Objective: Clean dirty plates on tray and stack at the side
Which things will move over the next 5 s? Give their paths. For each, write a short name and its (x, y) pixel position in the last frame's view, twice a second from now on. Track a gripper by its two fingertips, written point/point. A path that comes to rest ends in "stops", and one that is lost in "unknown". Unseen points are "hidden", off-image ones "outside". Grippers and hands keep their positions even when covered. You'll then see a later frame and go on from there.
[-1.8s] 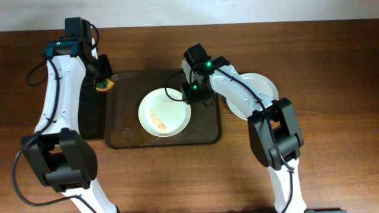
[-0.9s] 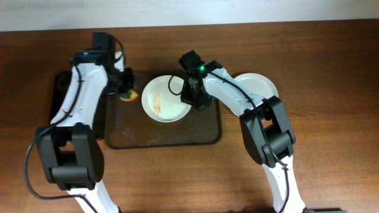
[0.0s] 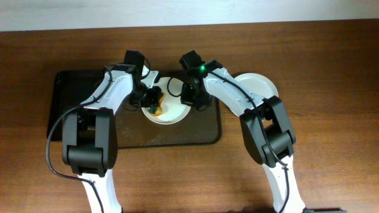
white plate with sauce stain: (166, 101) (166, 102) (166, 103) (166, 103) (164, 104) (162, 108) (162, 114) (159, 116) (158, 112) (159, 113) (167, 109)
green and yellow sponge: (156, 105) (157, 104) (156, 105) (162, 104) (158, 101) (153, 97) (158, 100) (152, 113) (155, 102) (149, 95) (133, 68)
robot's left gripper: (158, 102)/(158, 102) (158, 89)/(158, 89) (157, 109)/(157, 109) (164, 111)/(164, 111) (156, 91)/(156, 91) (150, 110)/(150, 110) (156, 99)/(156, 99) (155, 114)/(155, 114) (156, 103)/(156, 103) (153, 103)/(153, 103) (132, 68)/(132, 68)
robot's right gripper: (190, 105)/(190, 105) (190, 105)/(190, 105) (190, 106)/(190, 106) (190, 106)/(190, 106) (190, 105)/(190, 105) (187, 110)/(187, 110) (187, 110)/(187, 110) (184, 111)/(184, 111) (183, 108)/(183, 108) (183, 110)/(183, 110) (192, 106)/(192, 106)

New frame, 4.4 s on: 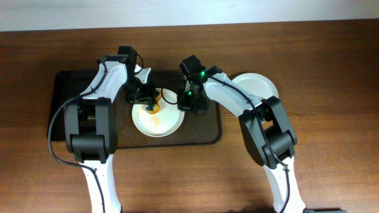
white plate with sauce stain: (158, 112) (162, 113) (187, 91) (194, 87) (201, 84) (242, 92) (252, 96) stops
green and yellow sponge: (153, 102) (133, 67) (130, 69) (130, 70) (130, 71) (129, 71) (127, 72) (95, 81) (80, 84) (81, 88) (83, 89)
robot's left gripper: (155, 103)/(155, 103) (135, 67)/(135, 67) (132, 68)/(132, 68) (133, 71)/(133, 71) (133, 71)/(133, 71) (131, 71)/(131, 71) (130, 71)/(130, 71) (98, 78)/(98, 78) (77, 79)/(77, 79) (84, 86)/(84, 86) (84, 86)/(84, 86)
robot's right gripper: (183, 110)/(183, 110) (187, 111)/(187, 111) (212, 83)/(213, 83) (205, 79)/(205, 79) (213, 82)/(213, 82) (282, 97)/(282, 97) (261, 101)/(275, 108) (219, 104)/(234, 106) (223, 114)/(227, 114) (222, 115)/(222, 115) (221, 112)/(221, 112)

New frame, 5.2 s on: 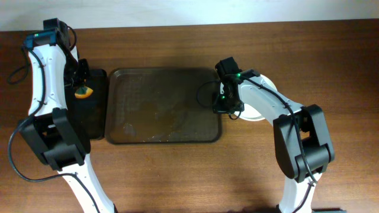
green and yellow sponge: (83, 89) (84, 92) (79, 103) stops
robot's left gripper: (84, 86)/(84, 86) (85, 89)/(85, 89) (70, 99)/(94, 92) (51, 66)/(82, 57) (54, 66)/(84, 57) (54, 66)/(85, 57) (55, 66)/(85, 57) (55, 66)/(85, 57) (52, 67)/(83, 58) (54, 64)/(95, 65) (88, 129)/(122, 130)
robot's right gripper: (220, 110)/(220, 110) (209, 95)/(227, 95) (209, 96)/(230, 95) (238, 68)/(266, 68) (265, 80)/(304, 80) (282, 71)/(324, 68) (267, 126)/(299, 122) (262, 130)/(292, 126) stops

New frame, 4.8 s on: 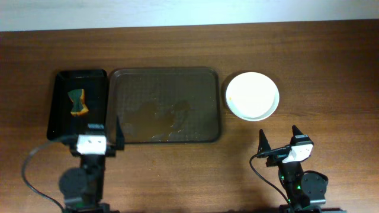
robot's left gripper: (78, 116)/(115, 117) (90, 134)/(123, 136) stops

